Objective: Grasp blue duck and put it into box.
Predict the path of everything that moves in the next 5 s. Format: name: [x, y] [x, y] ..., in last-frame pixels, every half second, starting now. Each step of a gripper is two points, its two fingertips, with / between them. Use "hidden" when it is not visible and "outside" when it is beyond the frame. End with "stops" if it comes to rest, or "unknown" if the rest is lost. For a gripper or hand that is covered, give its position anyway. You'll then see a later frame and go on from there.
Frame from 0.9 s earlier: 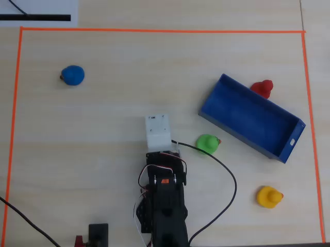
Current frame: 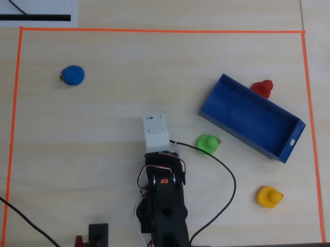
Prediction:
blue rubber duck: [73, 75] [73, 75] [73, 75] [73, 75] [73, 75] [73, 75] hidden hidden [73, 73] [79, 68] [103, 53]
gripper: [161, 155]/[161, 155] [161, 155]/[161, 155] [161, 155]/[161, 155] [162, 150]/[162, 150] [132, 110]/[130, 111] [94, 90]/[70, 103] [69, 59]/[46, 72] [75, 63]/[53, 74] [81, 66]/[59, 76] [88, 65]/[73, 71] [103, 52]/[97, 54]

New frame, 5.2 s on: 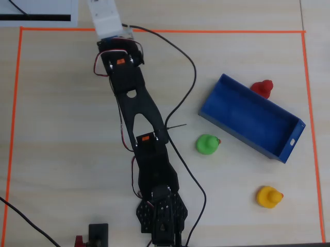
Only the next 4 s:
blue rubber duck: [113, 46] [235, 62] hidden hidden hidden [267, 120] stops
gripper: [117, 41]/[111, 42] [237, 45]/[232, 44] [291, 134]/[286, 131] [275, 125]/[271, 122] [277, 121]/[259, 109] [190, 97]/[188, 97] [155, 147]/[155, 147] [159, 154]/[159, 154] [159, 155]/[159, 155]

